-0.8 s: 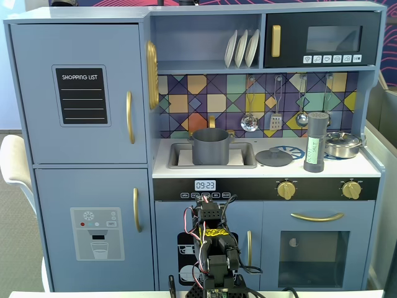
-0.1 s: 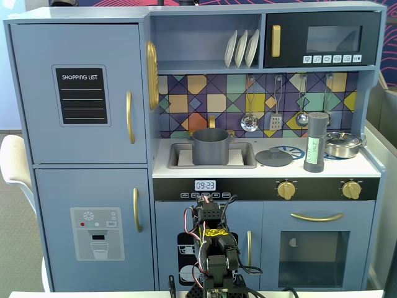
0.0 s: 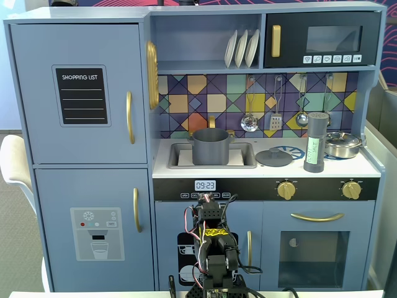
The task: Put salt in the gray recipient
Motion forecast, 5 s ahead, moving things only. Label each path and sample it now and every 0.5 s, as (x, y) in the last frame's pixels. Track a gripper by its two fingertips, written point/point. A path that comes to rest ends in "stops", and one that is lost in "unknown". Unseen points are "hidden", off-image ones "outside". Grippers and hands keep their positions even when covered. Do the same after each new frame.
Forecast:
gray salt shaker: (316, 142) (316, 142) (316, 142) (316, 142) (316, 142) (314, 139) (292, 121) (240, 102) (194, 101) (201, 108) (194, 103)
black robot gripper: (205, 204)/(212, 204) (233, 163)/(247, 171) (268, 153)/(289, 156) (294, 145)/(319, 146) (305, 141)/(329, 143) (308, 135)/(330, 136) (285, 116)/(303, 121) (236, 95)/(244, 108) (200, 92)/(190, 108) (210, 99)/(196, 114) (203, 95)/(190, 109)

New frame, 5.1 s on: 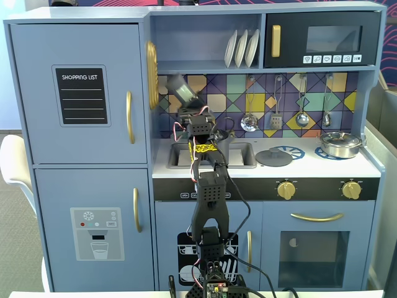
gray salt shaker: (192, 101) (194, 108) (192, 106) (220, 104) (292, 102) (304, 122) (314, 138) (315, 140) stops
black robot gripper: (200, 93)/(187, 107) (202, 101)/(189, 115) (201, 99)/(188, 113) (224, 98)/(220, 110) (285, 99)/(303, 107) (297, 119)/(316, 122) (307, 136)/(328, 135) (307, 141)/(331, 142) (305, 148)/(331, 152) (217, 173)/(233, 178) (204, 207)/(210, 207)

